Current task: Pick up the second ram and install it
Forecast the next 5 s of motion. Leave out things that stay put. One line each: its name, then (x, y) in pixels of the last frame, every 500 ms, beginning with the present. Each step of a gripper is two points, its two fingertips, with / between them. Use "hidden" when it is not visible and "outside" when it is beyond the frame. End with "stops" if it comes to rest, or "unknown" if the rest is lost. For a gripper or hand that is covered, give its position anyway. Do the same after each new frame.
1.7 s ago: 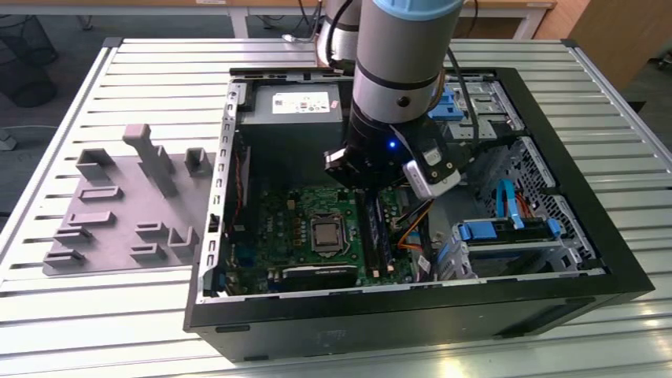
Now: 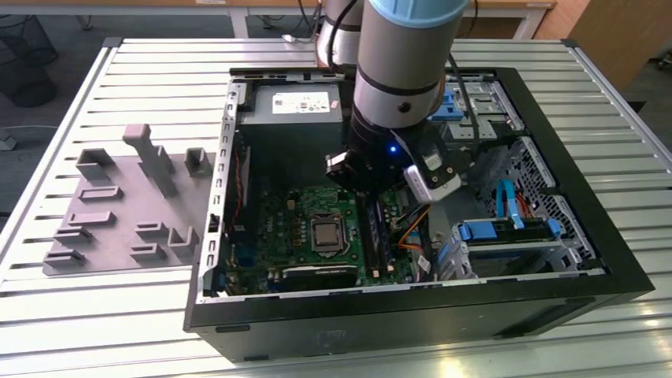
gripper: (372, 210)/(369, 210) (373, 212)/(370, 212) (373, 213)/(370, 213) (373, 214)/(370, 214) (373, 215)/(370, 215) (373, 218)/(370, 218) (373, 219)/(370, 219) stops

